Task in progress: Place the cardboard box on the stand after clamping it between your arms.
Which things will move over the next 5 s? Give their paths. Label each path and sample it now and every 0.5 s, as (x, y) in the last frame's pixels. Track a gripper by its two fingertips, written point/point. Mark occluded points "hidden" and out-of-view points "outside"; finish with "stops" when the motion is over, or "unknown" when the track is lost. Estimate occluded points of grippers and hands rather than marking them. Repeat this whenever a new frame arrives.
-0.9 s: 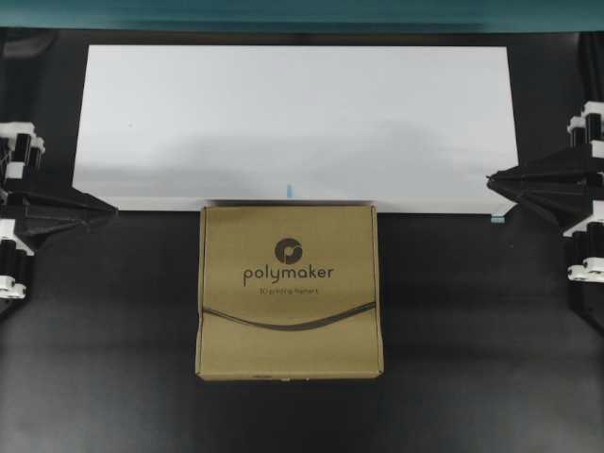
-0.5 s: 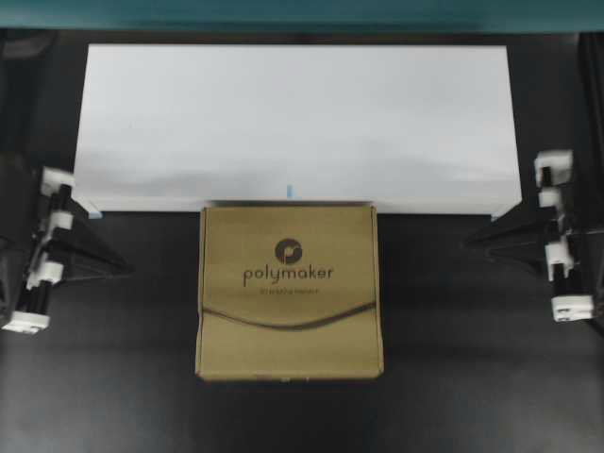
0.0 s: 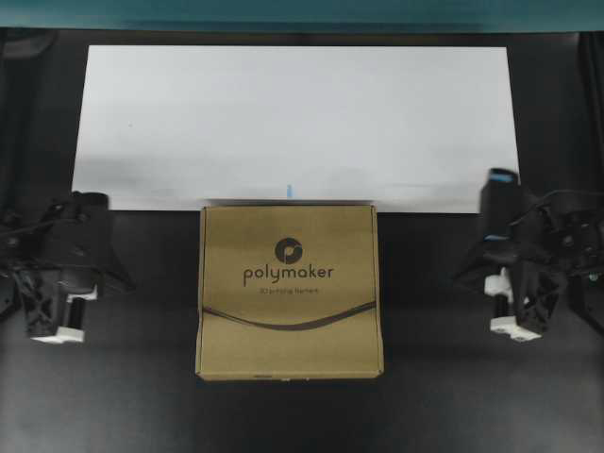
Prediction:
brown cardboard box: (290, 293) (290, 293) (288, 293) (286, 291) (287, 280) (288, 245) (289, 187) (287, 151) (289, 126) (292, 112) (292, 116)
robot's left gripper: (147, 282)/(146, 289) (176, 268)/(168, 328) (210, 279)/(202, 336) (220, 279)/(214, 336) (219, 268)/(214, 328) (208, 219)/(207, 285) (213, 172)/(222, 231) (218, 113)/(225, 171) (218, 94)/(229, 150) (216, 83)/(228, 138) (194, 75)/(210, 131)
robot's right gripper: (445, 293)/(445, 280) (430, 329)/(430, 270) (377, 338)/(373, 279) (359, 340)/(354, 282) (364, 335)/(360, 272) (375, 303)/(372, 235) (357, 227)/(361, 163) (350, 204)/(354, 143) (349, 175)/(356, 115) (354, 147)/(364, 88) (374, 148)/(387, 88)

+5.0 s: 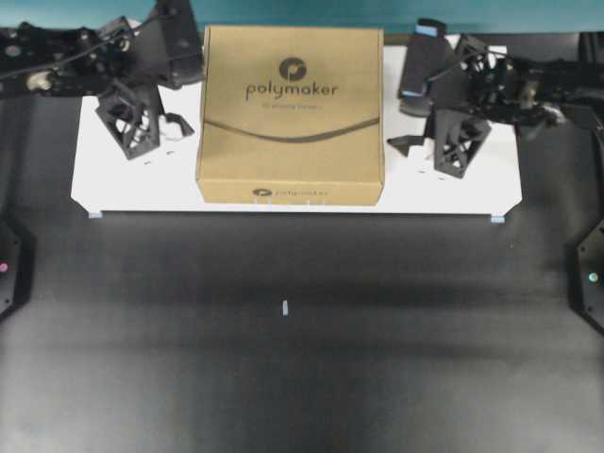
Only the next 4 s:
robot's left gripper: (194, 74)/(210, 130) (139, 53)/(160, 114) (63, 84)/(79, 156) (50, 136)/(53, 208) (63, 153)/(63, 224) (66, 156)/(66, 226) (67, 157)/(66, 228) stops
robot's right gripper: (374, 148)/(387, 88) (416, 142)/(437, 80) (490, 154)/(511, 86) (530, 235)/(528, 163) (527, 245)/(524, 174) (524, 248)/(520, 178) (521, 250)/(517, 181) stops

